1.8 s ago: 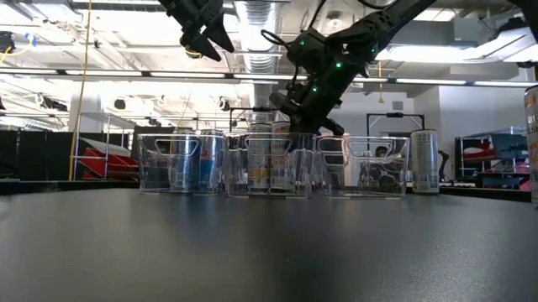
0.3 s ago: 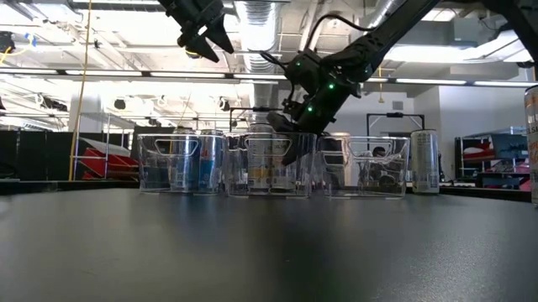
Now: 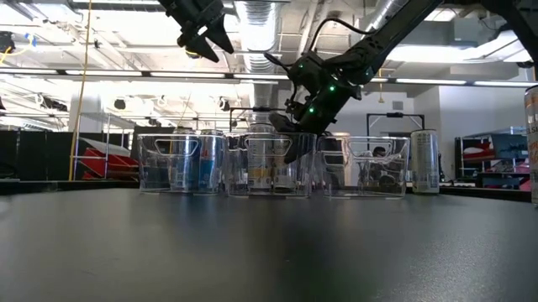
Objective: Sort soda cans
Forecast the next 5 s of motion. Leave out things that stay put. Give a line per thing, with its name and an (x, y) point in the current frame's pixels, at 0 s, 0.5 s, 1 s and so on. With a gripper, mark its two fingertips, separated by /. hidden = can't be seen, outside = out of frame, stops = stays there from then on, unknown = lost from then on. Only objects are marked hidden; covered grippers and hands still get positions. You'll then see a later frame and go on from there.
white slim can: (425, 162) (425, 162) (425, 162) (425, 162) (425, 162) (425, 162) (425, 162) (422, 162) (415, 156) (385, 124) (320, 80)
robot's left gripper: (219, 61)/(232, 53) (221, 58)/(234, 51) (228, 67)/(241, 60) (232, 63)/(244, 54) (233, 63)/(244, 54) (233, 64)/(244, 55) (231, 66)/(241, 58) (227, 70)/(234, 64) (224, 72)/(231, 67) (219, 74)/(227, 70) (217, 75)/(226, 70)
robot's right gripper: (286, 162)/(286, 162) (285, 122)/(293, 126) (359, 110)/(381, 113) (380, 111)/(411, 112) (398, 116)/(432, 117) (400, 130)/(437, 129) (403, 134)/(439, 131) (400, 146)/(434, 142) (406, 147)/(427, 144) (373, 104)/(393, 103) (310, 46)/(328, 53)

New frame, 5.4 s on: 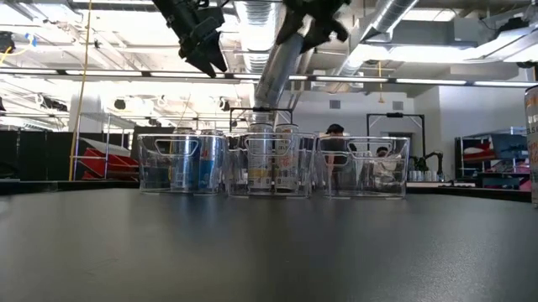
white slim can: (278, 71) (261, 126) (261, 149) (266, 152) (270, 155) (273, 156) (272, 156) (271, 156) stops
robot's right gripper: (277, 44)/(293, 51) (256, 101)/(272, 103) (256, 126)/(270, 125) (256, 128)/(274, 129) (252, 124)/(271, 126) (242, 98)/(261, 103) (247, 86)/(266, 92) (275, 95)/(291, 99) (280, 132)/(295, 135) (283, 142)/(287, 143) (276, 142)/(280, 143)

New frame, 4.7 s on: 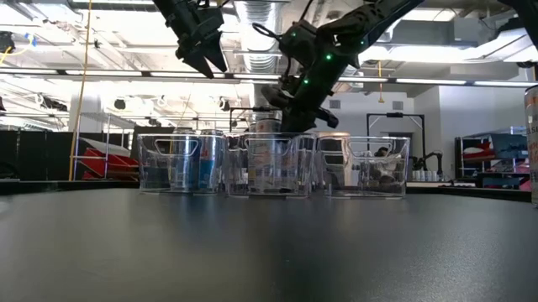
robot's left gripper: (213, 78)/(224, 71) (213, 78)/(224, 71) (211, 79)/(222, 72) (211, 79)/(222, 73) (208, 81)/(219, 74) (212, 64)/(219, 56) (230, 51)/(243, 33) (268, 57)/(289, 30) (282, 53)/(302, 24) (278, 51)/(296, 24) (276, 53)/(294, 27)
robot's right gripper: (278, 140)/(283, 141) (278, 145)/(282, 146) (274, 140)/(278, 142) (278, 144)/(282, 145) (292, 144)/(296, 145) (344, 76)/(349, 81) (425, 72)/(436, 81) (463, 46)/(468, 64) (500, 26)/(520, 49) outside outside

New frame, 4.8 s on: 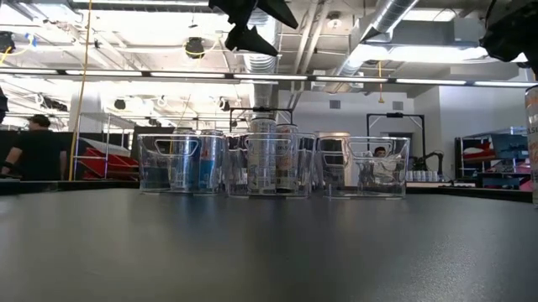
white slim can: (262, 156) (262, 156) (262, 156) (262, 156) (262, 156) (262, 156) (262, 156) (258, 155) (252, 155) stops
white and orange slim can: (536, 147) (535, 146) (523, 142) (506, 135) (473, 129) (397, 127) (320, 125) (292, 148) (287, 148) (288, 150) (291, 155)
robot's left gripper: (276, 53)/(294, 27) (277, 52)/(294, 27) (277, 52)/(294, 27) (274, 56)/(291, 30) (246, 31)/(264, 10) (219, 23)/(237, 5) (208, 29)/(227, 12) (204, 31)/(224, 14) stops
robot's right gripper: outside (530, 87)/outside (526, 94)/outside (536, 107)/outside (462, 77)/(485, 85) (355, 30)/(369, 42) (308, 84)/(318, 88) (292, 119)/(300, 119) (285, 121)/(294, 121) (288, 122)/(296, 122) (293, 123)/(303, 124)

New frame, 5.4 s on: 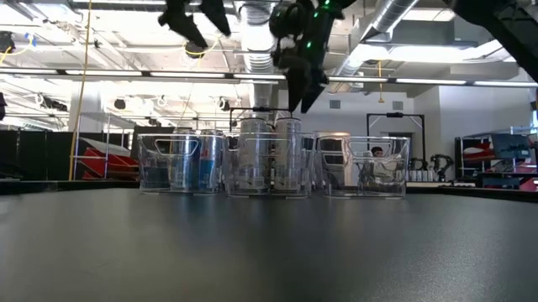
robot's left gripper: (207, 47)/(228, 36) (216, 97)/(234, 89) (217, 102)/(222, 99) (221, 114)/(221, 114) (236, 136)/(236, 136) (241, 132)/(241, 132) (233, 101)/(234, 100) (204, 65)/(205, 61) (142, 33)/(141, 26) outside outside
robot's right gripper: (292, 110)/(304, 113) (310, 62)/(326, 70) (319, 82)/(331, 92) (328, 94)/(329, 96) (325, 92)/(326, 93) (325, 92)/(325, 92) (323, 90)/(323, 90) (312, 74)/(312, 75) (300, 52)/(301, 53) (347, 44)/(349, 47) (348, 55)/(349, 57)

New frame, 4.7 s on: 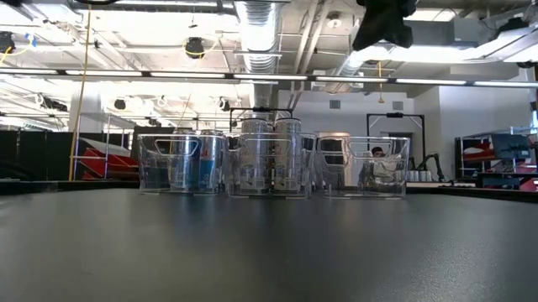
red soda can: hidden hidden hidden hidden hidden hidden hidden (46, 126) (114, 134) (165, 135) (185, 141)
robot's left gripper: outside outside outside outside outside outside outside (12, 95)/(60, 69) (85, 110)/(130, 83) (142, 105)/(171, 87) (193, 110)/(211, 90)
robot's right gripper: (353, 49)/(354, 51) (345, 58)/(346, 60) (342, 59)/(343, 61) (344, 59)/(345, 61) (344, 58)/(345, 60) (344, 58)/(345, 60) (344, 58)/(345, 60) (346, 60)/(347, 62) (352, 62)/(353, 64) (356, 62)/(357, 64) (364, 61)/(364, 63)

